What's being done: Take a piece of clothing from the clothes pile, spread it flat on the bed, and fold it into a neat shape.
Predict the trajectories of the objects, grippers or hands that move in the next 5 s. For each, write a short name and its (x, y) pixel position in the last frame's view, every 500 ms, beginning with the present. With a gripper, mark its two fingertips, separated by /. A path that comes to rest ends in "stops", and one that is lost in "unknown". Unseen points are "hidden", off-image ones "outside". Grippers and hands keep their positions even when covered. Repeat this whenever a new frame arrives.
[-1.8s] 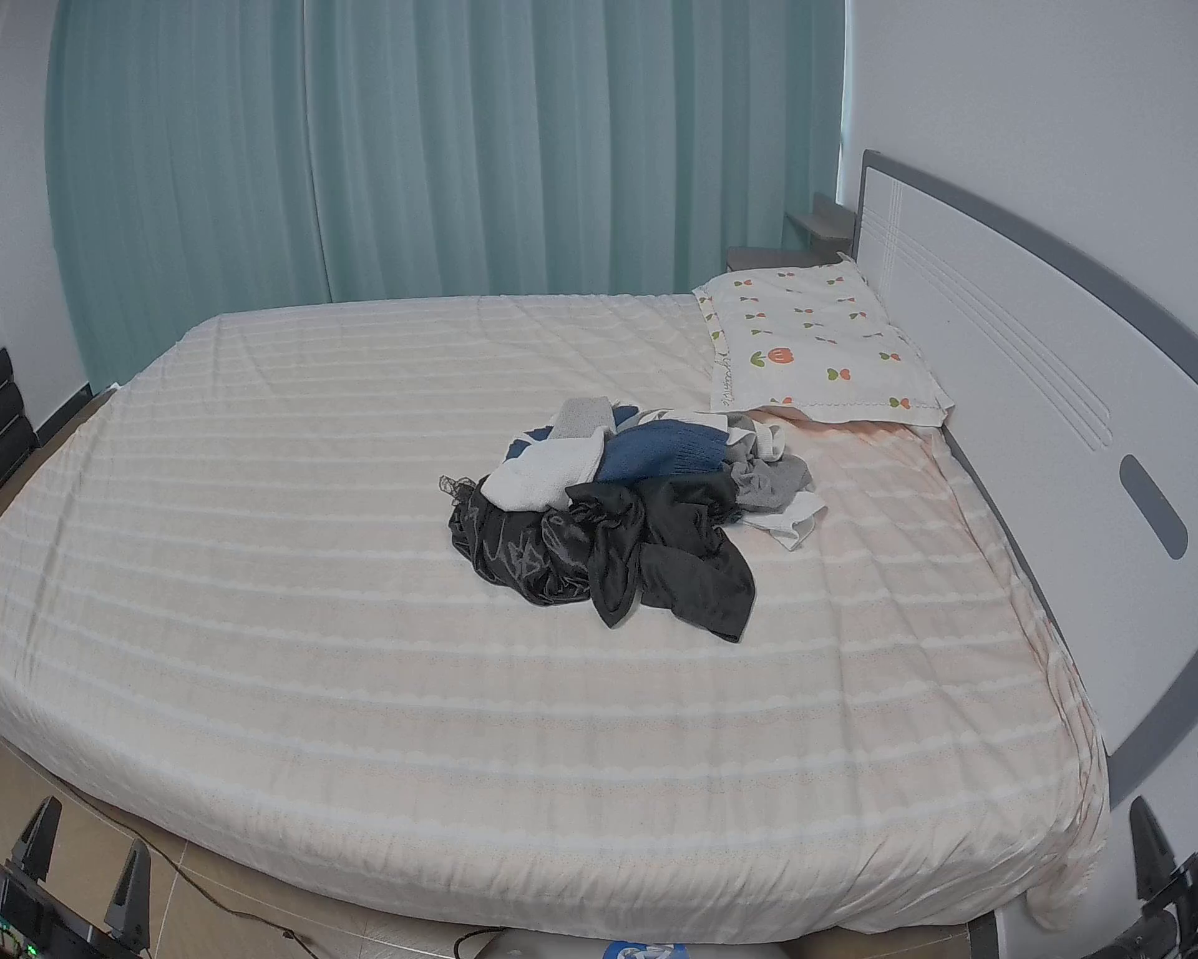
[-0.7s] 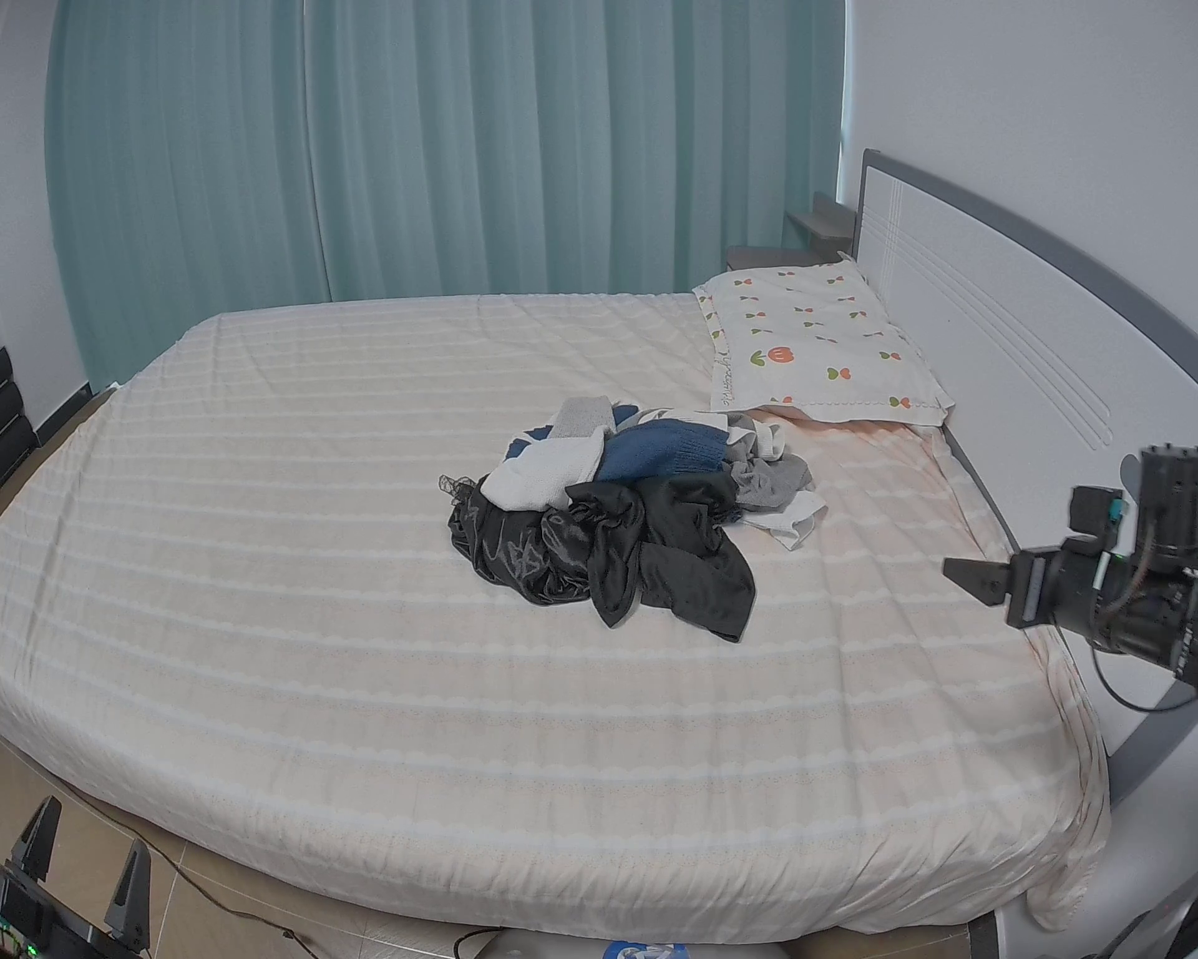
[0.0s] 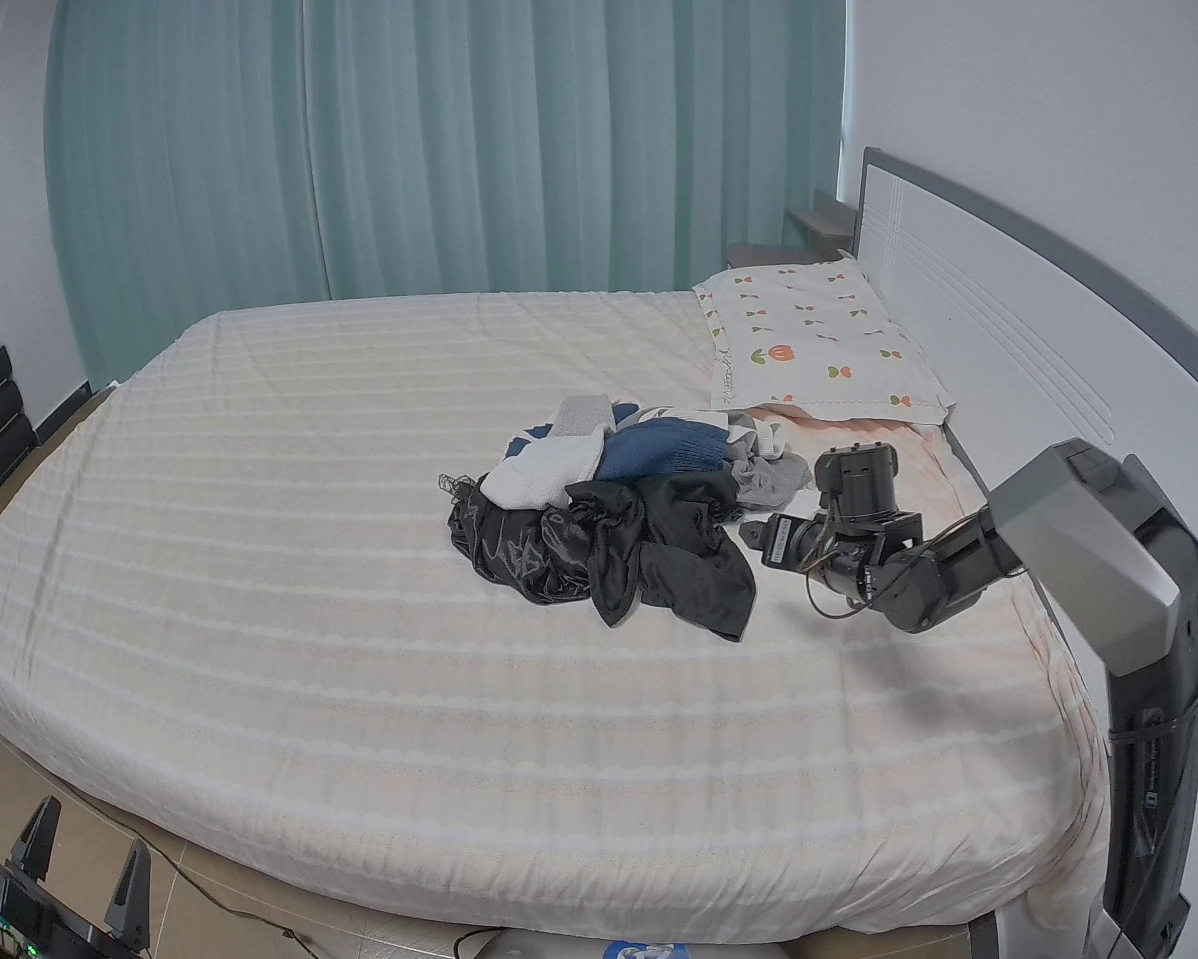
black T-shirt: (663, 543) (663, 543) (663, 544) (667, 552) (684, 570) (719, 603) (737, 624) stops
robot's left gripper: (56, 800)/(140, 843) (56, 800)/(140, 842) (56, 800)/(140, 843) (56, 800)/(140, 842) (56, 800)/(140, 843) (56, 799)/(140, 843) (8, 702)/(80, 746) (169, 654)/(252, 672) (384, 629)/(474, 606) (542, 619)/(614, 580) (575, 621)/(639, 583)
robot's right gripper: (748, 522)/(823, 538) (703, 557)/(772, 576) (703, 587)/(725, 594) (710, 573)/(714, 574) (752, 624)/(757, 625) (833, 686)/(837, 688) (870, 734)/(873, 736) (873, 722)/(876, 724) (881, 711)/(884, 714) (894, 700)/(897, 702) (898, 694)/(901, 697)

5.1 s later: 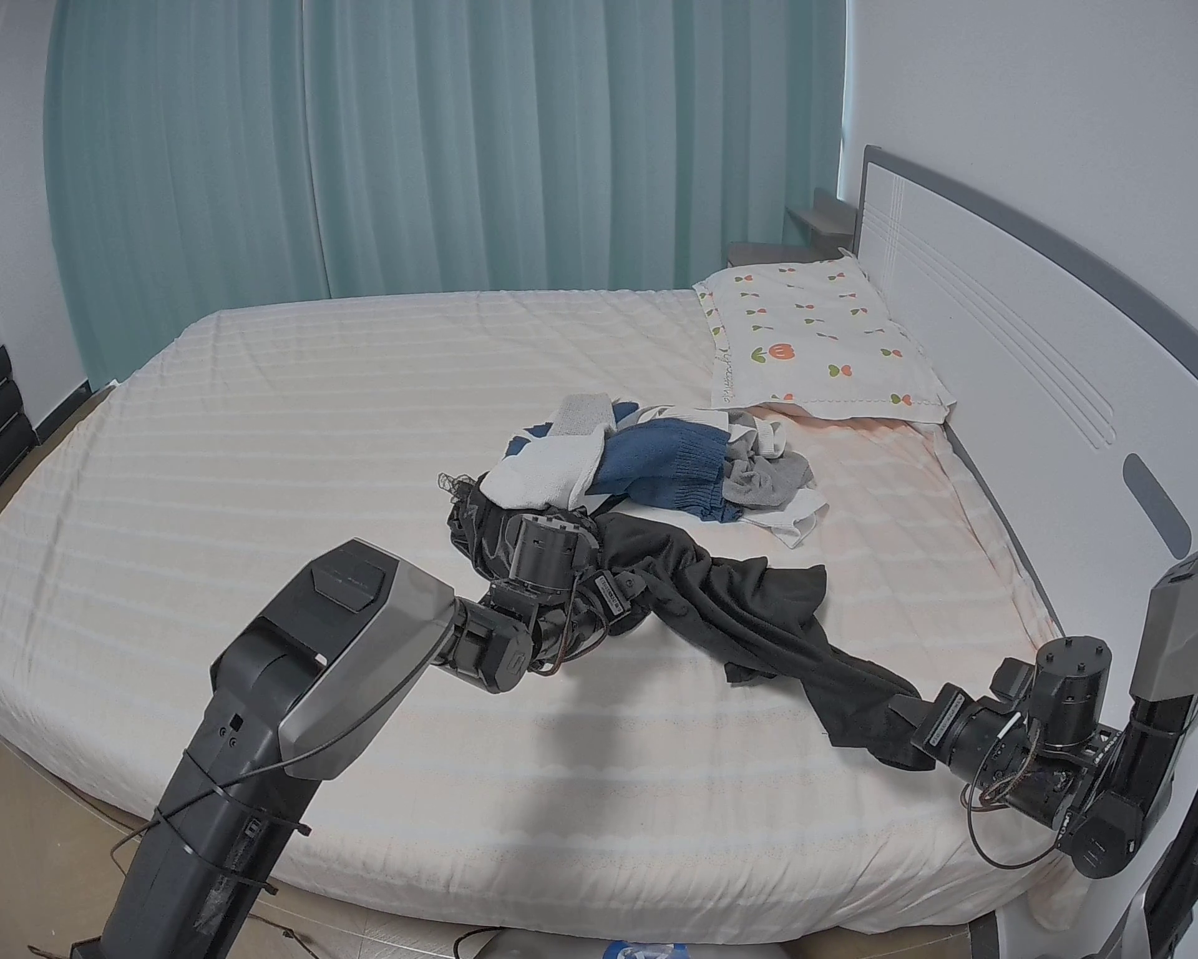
black T-shirt: (745, 622) (745, 622) (741, 624) (696, 618) (675, 629) (675, 634) (678, 630) (681, 626) (688, 628) (696, 632) (706, 636)
robot's left gripper: (577, 622)/(639, 583) (604, 608)/(610, 604) (574, 626)/(577, 623) (542, 586)/(546, 582) (522, 587)/(525, 582) (524, 600)/(527, 595) (519, 597)/(521, 592) (514, 585)/(516, 579) (509, 572)/(512, 567) stops
robot's right gripper: (898, 695)/(901, 697) (894, 699)/(897, 702) (890, 688)/(893, 691) (838, 545)/(841, 547) (799, 572)/(802, 574) (790, 585)/(793, 588) (791, 584)/(794, 587) (795, 577)/(798, 579) (812, 552)/(815, 555) (814, 552)/(817, 555) (824, 543)/(827, 546)

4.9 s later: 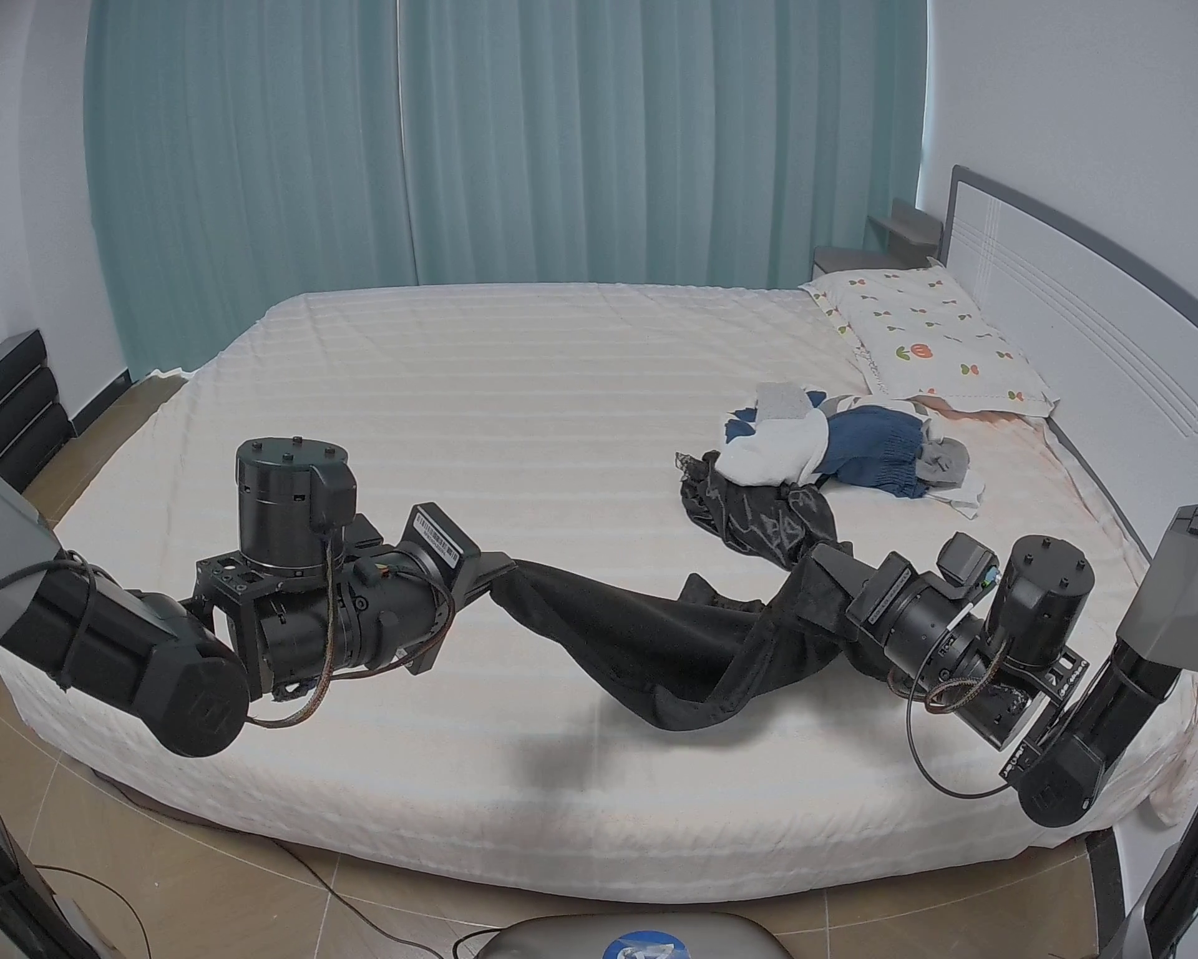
black T-shirt: (704, 635) (713, 639) (698, 647) (688, 670) (694, 683) (717, 607) (717, 543) (694, 581) (700, 633) (705, 672) (708, 686)
robot's left gripper: (508, 567)/(510, 561) (506, 564)/(509, 559) (497, 574)/(500, 569) (473, 603)/(476, 598) (456, 658)/(459, 653) (411, 513)/(414, 506) (392, 413)/(394, 407) (413, 416)/(415, 411) (455, 429)/(457, 424) (465, 494)/(486, 448) (451, 547)/(487, 479)
robot's right gripper: (824, 544)/(827, 547) (824, 541)/(827, 544) (787, 547)/(790, 549) (792, 570)/(795, 572) (826, 622)/(829, 624) (926, 368)/(927, 372) (918, 207)/(921, 211) (876, 274)/(879, 277) (863, 347)/(866, 349) (827, 407)/(861, 424) (856, 520)/(910, 546)

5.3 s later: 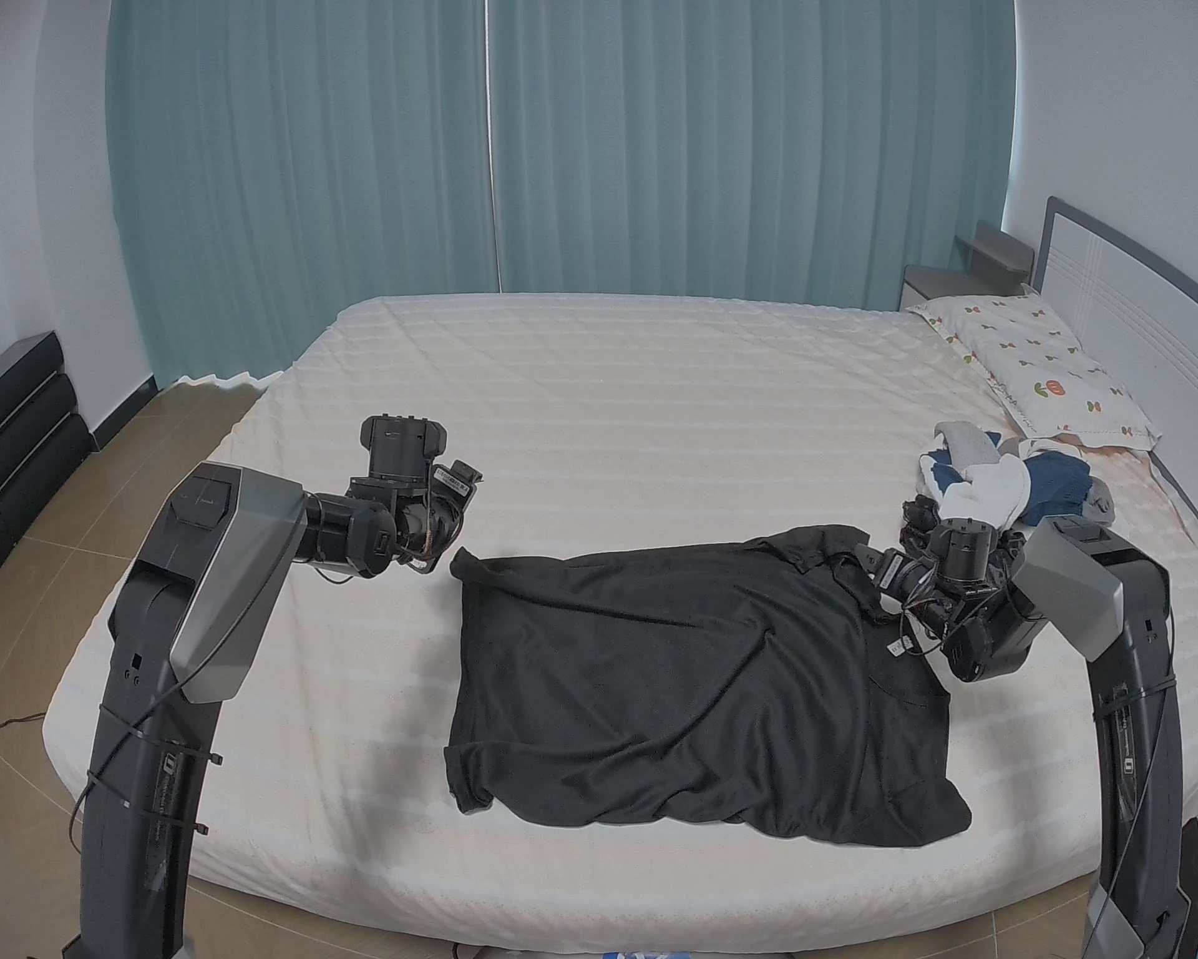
black T-shirt: (708, 687) (708, 687) (708, 687) (708, 687) (708, 686) (709, 678) (709, 680) (709, 680) (709, 676) (709, 660) (708, 656)
robot's left gripper: (442, 546)/(479, 479) (431, 560)/(469, 489) (428, 641)/(468, 565) (432, 667)/(464, 587) (427, 683)/(459, 603) (427, 685)/(459, 605) (427, 688)/(459, 609) (430, 698)/(465, 620) (446, 737)/(495, 670) (451, 744)/(502, 678) (453, 737)/(512, 680)
robot's right gripper: (867, 542)/(918, 568) (854, 557)/(897, 576) (880, 548)/(883, 550) (861, 544)/(906, 575) (857, 560)/(869, 568) (900, 515)/(902, 517) (883, 520)/(926, 553) (908, 577)/(956, 609) (929, 659)/(965, 704) (922, 712)/(963, 751) (916, 715)/(955, 753)

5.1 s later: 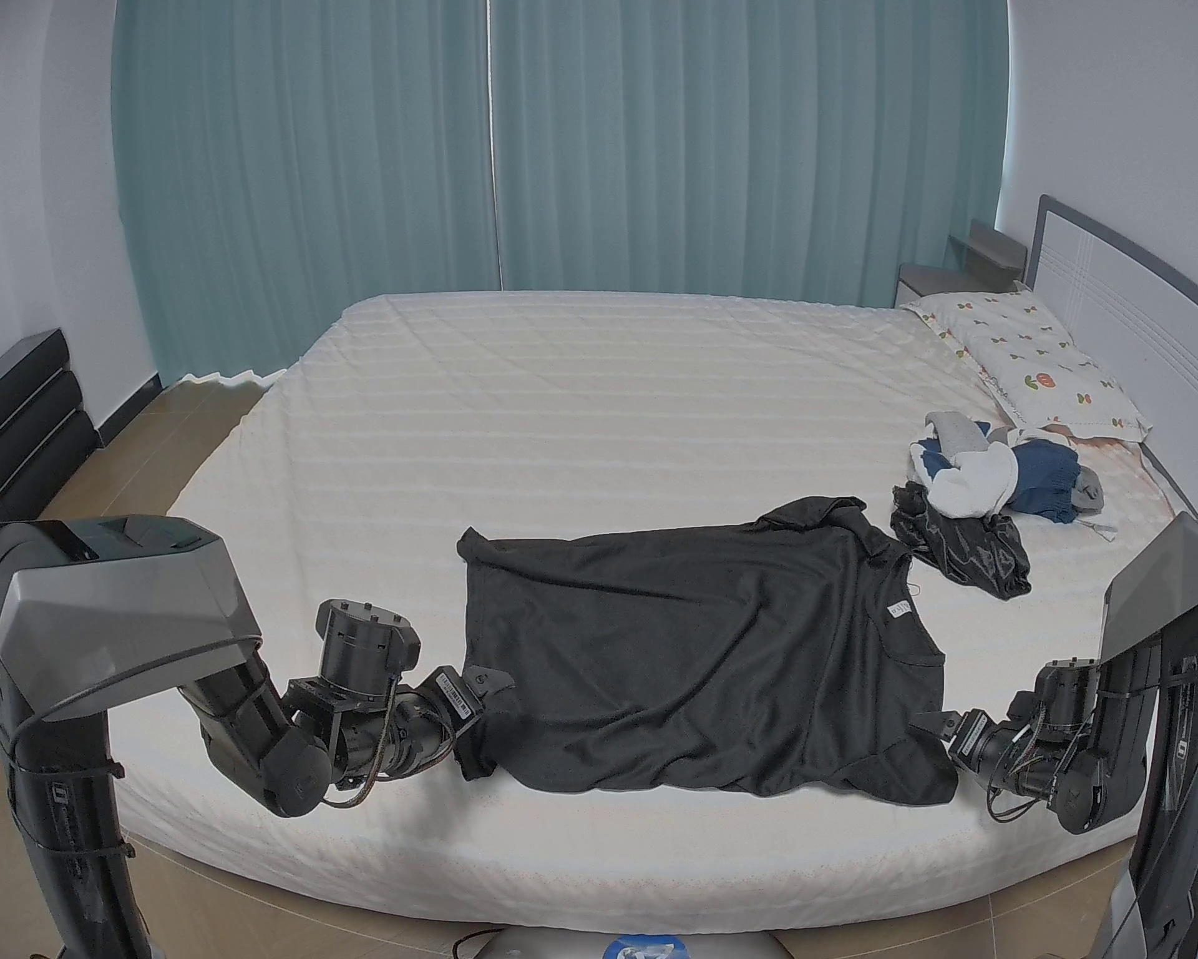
black T-shirt: (708, 656) (708, 656) (708, 656) (705, 651) (703, 646) (697, 639) stops
robot's left gripper: (447, 735)/(509, 681) (448, 737)/(517, 695) (469, 736)/(473, 734) (441, 759)/(445, 758) (428, 731)/(432, 728) (411, 664)/(414, 661) (419, 646)/(422, 643) (419, 655)/(422, 651) stops
robot's right gripper: (916, 715)/(955, 753) (914, 712)/(954, 750) (910, 740)/(955, 770) (908, 758)/(955, 784) (932, 746)/(935, 748) (938, 667)/(940, 669) (888, 605)/(920, 642) (888, 620)/(918, 667) (839, 676)/(878, 718) (842, 669)/(873, 700) (870, 692)/(873, 694)

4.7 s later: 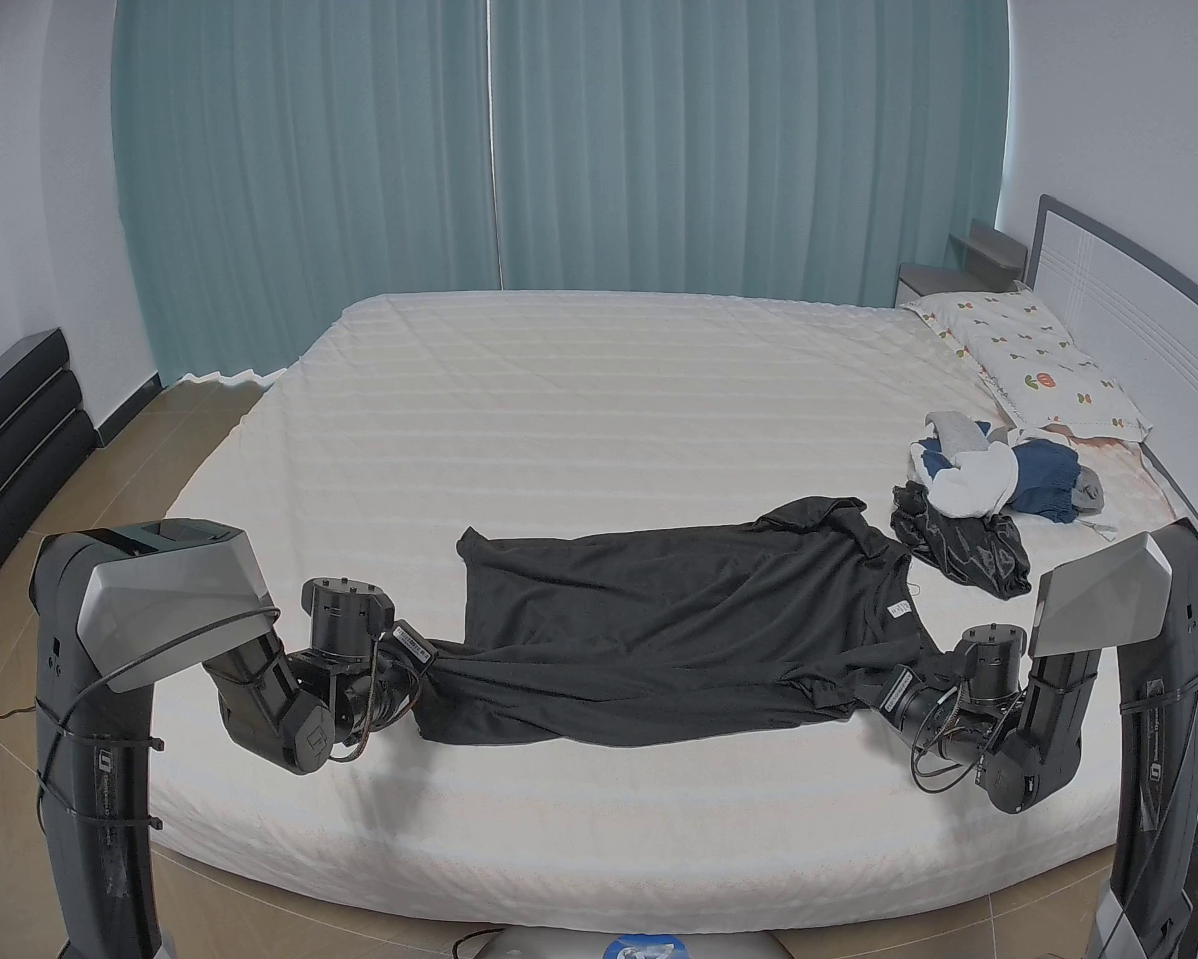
black T-shirt: (689, 633) (691, 633) (699, 659) (695, 688) (691, 697) stops
robot's left gripper: (420, 658)/(423, 655) (419, 662)/(422, 659) (400, 737)/(404, 736) (387, 819)/(391, 818) (362, 821)/(444, 814) (376, 764)/(446, 720) (384, 725)/(439, 668) (379, 725)/(433, 668) (396, 666)/(456, 619) (418, 671)/(480, 632) (439, 656)/(443, 653)
robot's right gripper: (860, 684)/(864, 688) (882, 702)/(884, 704) (929, 769)/(932, 771) (946, 847)/(949, 847) (919, 834)/(977, 843) (925, 730)/(977, 756) (916, 685)/(952, 710) (935, 686)/(937, 688) (919, 675)/(962, 706) stops

